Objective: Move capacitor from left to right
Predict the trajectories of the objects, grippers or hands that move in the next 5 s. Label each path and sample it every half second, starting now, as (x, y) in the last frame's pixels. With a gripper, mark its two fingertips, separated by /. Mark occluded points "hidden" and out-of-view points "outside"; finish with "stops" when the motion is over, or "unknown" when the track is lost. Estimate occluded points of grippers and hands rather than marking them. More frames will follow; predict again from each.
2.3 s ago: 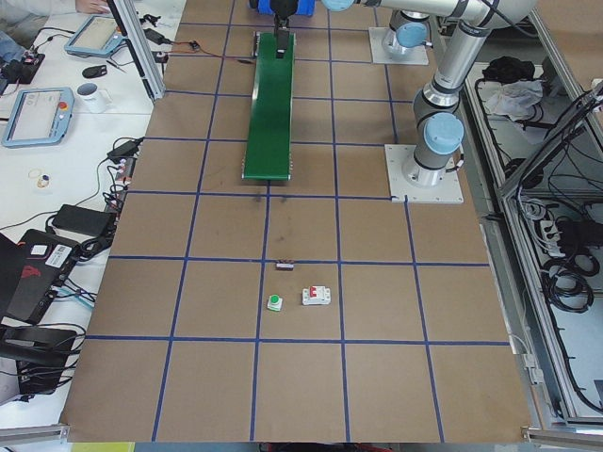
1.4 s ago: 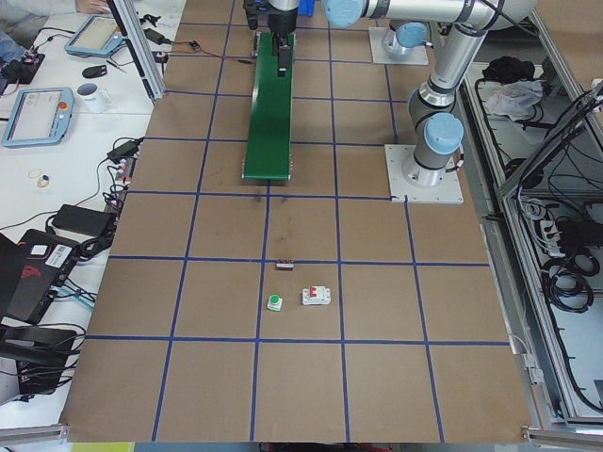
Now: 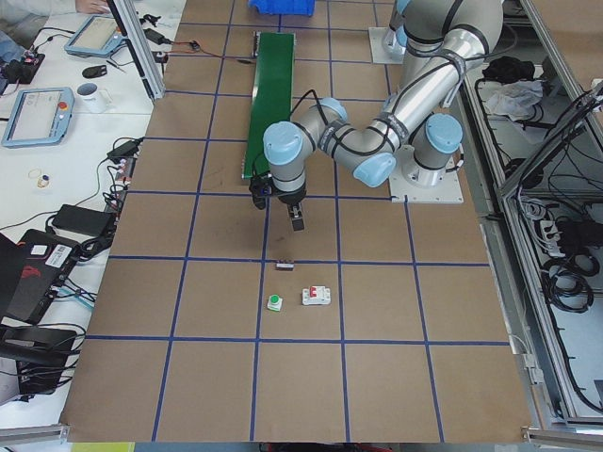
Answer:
small dark capacitor: (285, 266) (285, 266) (285, 266) (285, 260) (286, 253) (286, 246) (279, 216) (270, 181) (262, 150) (265, 150) (269, 150)
left gripper: (299, 231)/(297, 219) (282, 265)/(282, 253) (283, 283)/(284, 270) (286, 278)/(286, 266) (287, 267)/(288, 257) (289, 256)/(289, 248) (282, 224)/(282, 217) (273, 187)/(273, 181) (265, 154)/(265, 149) (267, 154)/(267, 148) (270, 154)/(270, 148)

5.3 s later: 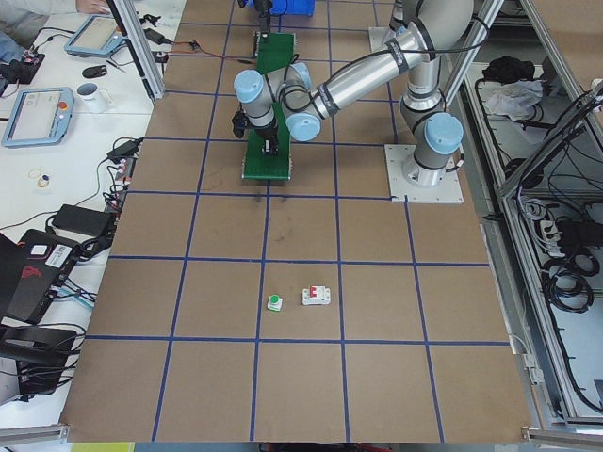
small dark capacitor: (270, 150) (271, 138) (271, 126) (272, 116) (273, 106) (273, 96) (275, 88) (275, 80) (276, 71) (276, 63) (277, 55)
left gripper: (271, 154)/(271, 148) (279, 135)/(279, 127) (287, 116)/(286, 106) (285, 80)/(286, 73) (277, 55)/(278, 49) (264, 40)/(265, 34) (265, 48)/(265, 42) (266, 53)/(266, 46) stops
right gripper: (265, 38)/(265, 32) (264, 39)/(264, 33) (263, 40)/(263, 34) (268, 40)/(268, 34) (271, 40)/(271, 35) (272, 42)/(272, 36) (274, 46)/(274, 39) stops

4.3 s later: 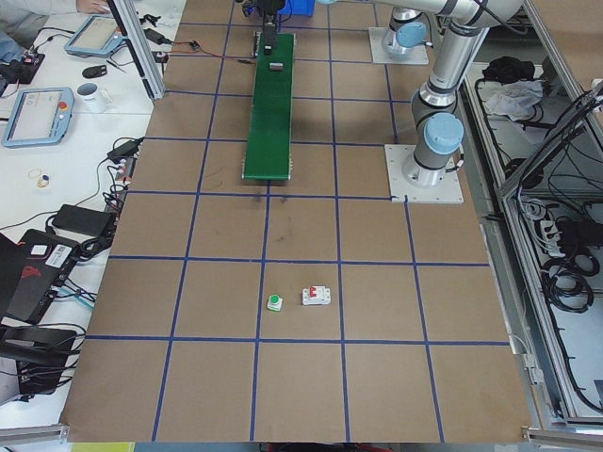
small dark capacitor: (276, 66) (277, 58) (277, 51) (277, 47) hidden hidden hidden hidden hidden hidden hidden
right gripper: (273, 46)/(273, 40) (275, 48)/(275, 42) (277, 49)/(277, 44) (277, 46)/(277, 40) (274, 31)/(274, 27) (271, 22)/(271, 18) outside outside outside outside outside

